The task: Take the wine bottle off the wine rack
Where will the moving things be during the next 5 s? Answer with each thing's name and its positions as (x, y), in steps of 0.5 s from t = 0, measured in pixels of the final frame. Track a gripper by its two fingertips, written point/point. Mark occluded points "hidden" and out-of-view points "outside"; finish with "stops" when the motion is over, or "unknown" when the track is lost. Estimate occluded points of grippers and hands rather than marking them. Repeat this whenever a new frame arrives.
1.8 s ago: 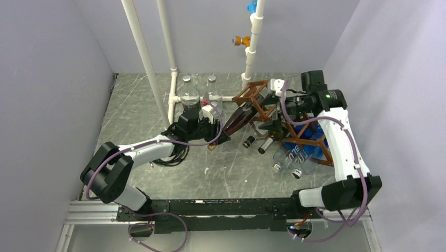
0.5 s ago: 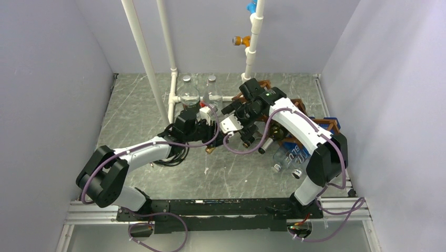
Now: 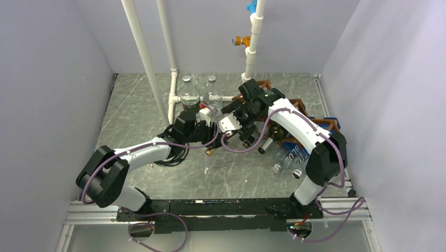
brown wine bottle with gold foil: (239, 121) (239, 122) (239, 122) (239, 122) (238, 123) (235, 125) (230, 129) (224, 135) (217, 141) (213, 147) (209, 151)
robot's left gripper: (223, 140)/(228, 143) (223, 141)/(227, 144) (223, 141)/(227, 144) (223, 141)/(227, 144) (223, 141)/(227, 144) (220, 143)/(225, 146) (216, 147)/(220, 150) (210, 151)/(214, 153) (203, 158)/(208, 160) (198, 164)/(203, 166) (194, 170)/(199, 171)
robot's right gripper: (242, 132)/(230, 114) (243, 130)/(232, 112) (243, 130)/(230, 113) (242, 133)/(229, 117) (240, 131)/(228, 118) (237, 133)/(226, 121) (233, 137)/(222, 125) (228, 140)/(216, 128) (223, 147)/(210, 135) (219, 155)/(206, 144) (215, 163)/(203, 151)

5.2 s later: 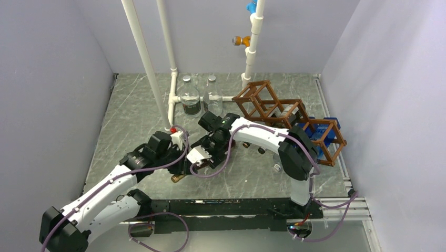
brown wine bottle with gold foil: (208, 154) (205, 157) (203, 159) (199, 160) (195, 161) (196, 161) (199, 159) (205, 156) (210, 151) stops
robot's left gripper: (192, 171)/(197, 172) (183, 170)/(194, 171) (179, 168)/(193, 168) (175, 162)/(191, 161) (172, 155)/(189, 154) (172, 147)/(189, 147) (164, 138)/(182, 137) (158, 137)/(176, 136) (156, 147)/(171, 138) (166, 148)/(179, 137) (172, 142)/(183, 132)
robot's right gripper: (213, 165)/(201, 153) (209, 167)/(199, 155) (207, 169)/(197, 156) (201, 168)/(192, 154) (197, 169)/(188, 155) (199, 170)/(191, 156) (202, 167)/(195, 153) (205, 165)/(200, 150) (205, 159)/(203, 145) stops

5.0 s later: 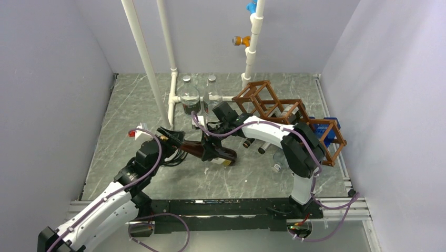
brown wine bottle with gold foil: (207, 151) (205, 151) (203, 152) (191, 152) (176, 150) (168, 146) (155, 145) (144, 140) (133, 133) (130, 124) (132, 116)
robot's left gripper: (172, 142)/(183, 132) (178, 135)/(181, 132) (178, 132)/(182, 130) (172, 128)/(178, 128) (165, 123)/(172, 124) (163, 118)/(170, 121) (152, 115)/(159, 117) (137, 109)/(145, 110) (119, 102)/(128, 102) (114, 99)/(122, 97) (114, 89)/(121, 88)
robot's right gripper: (201, 159)/(200, 146) (201, 159)/(199, 146) (201, 152)/(194, 133) (220, 150)/(212, 128) (223, 153)/(215, 133) (226, 149)/(220, 128) stops

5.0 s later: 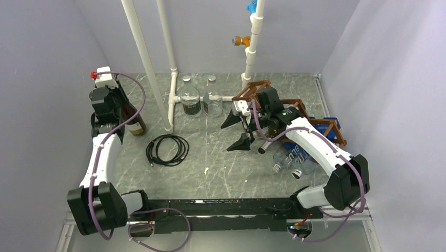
brown wine bottle with gold foil: (132, 116) (132, 109) (131, 108) stops
robot's left gripper: (114, 89)/(121, 88) (117, 82)/(123, 81) (111, 74)/(123, 73) (91, 71)/(116, 65) (106, 103)/(129, 96) (146, 113)/(164, 115) (190, 127)/(201, 137) (203, 108)/(216, 123) (204, 120)/(216, 137) stops
robot's right gripper: (227, 149)/(221, 128) (227, 149)/(221, 128) (227, 149)/(221, 128) (227, 149)/(221, 128) (233, 151)/(226, 128) (245, 152)/(240, 128) (264, 143)/(267, 118) (271, 134)/(279, 110) (282, 133)/(294, 110) (283, 139)/(293, 116) (284, 145)/(289, 121)

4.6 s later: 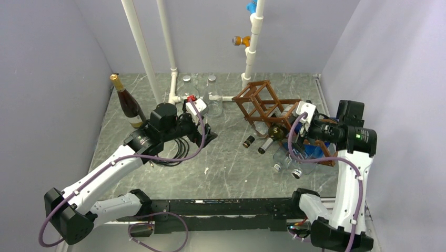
robot's left gripper: (204, 118)/(217, 135) (204, 119)/(217, 135) (204, 119)/(217, 136) (204, 119)/(217, 136) (205, 120)/(217, 136) (205, 120)/(217, 136) (205, 120)/(217, 137) (206, 121)/(218, 137) (223, 134)/(233, 144) (244, 140)/(252, 143) (257, 143)/(266, 145)
robot's right gripper: (283, 140)/(293, 117) (283, 145)/(288, 121) (283, 148)/(286, 123) (282, 152)/(283, 127) (273, 156)/(269, 133) (269, 153)/(263, 132) (269, 154)/(264, 139) (267, 153)/(261, 138) (267, 157)/(267, 133) (272, 132)/(285, 117) (274, 132)/(285, 117)

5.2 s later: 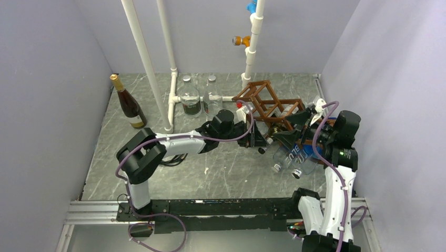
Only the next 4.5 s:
green wine bottle with silver foil: (280, 127) (280, 127) (280, 127) (280, 127) (276, 130) (272, 134) (264, 141) (257, 147) (251, 150) (243, 154)
robot's left gripper: (260, 145)/(269, 146) (269, 144)/(276, 144) (274, 146)/(280, 146) (275, 146)/(278, 146) (272, 149)/(275, 148) (264, 155)/(267, 155) (254, 163)/(257, 163) (246, 168)/(249, 169) (240, 171)/(243, 172) (229, 176)/(231, 178)
robot's right gripper: (274, 133)/(285, 117) (274, 133)/(285, 117) (274, 133)/(285, 117) (274, 133)/(285, 117) (274, 133)/(285, 117) (274, 133)/(285, 118) (273, 134)/(284, 119) (273, 134)/(284, 119) (272, 142)/(281, 124) (269, 147)/(274, 125)

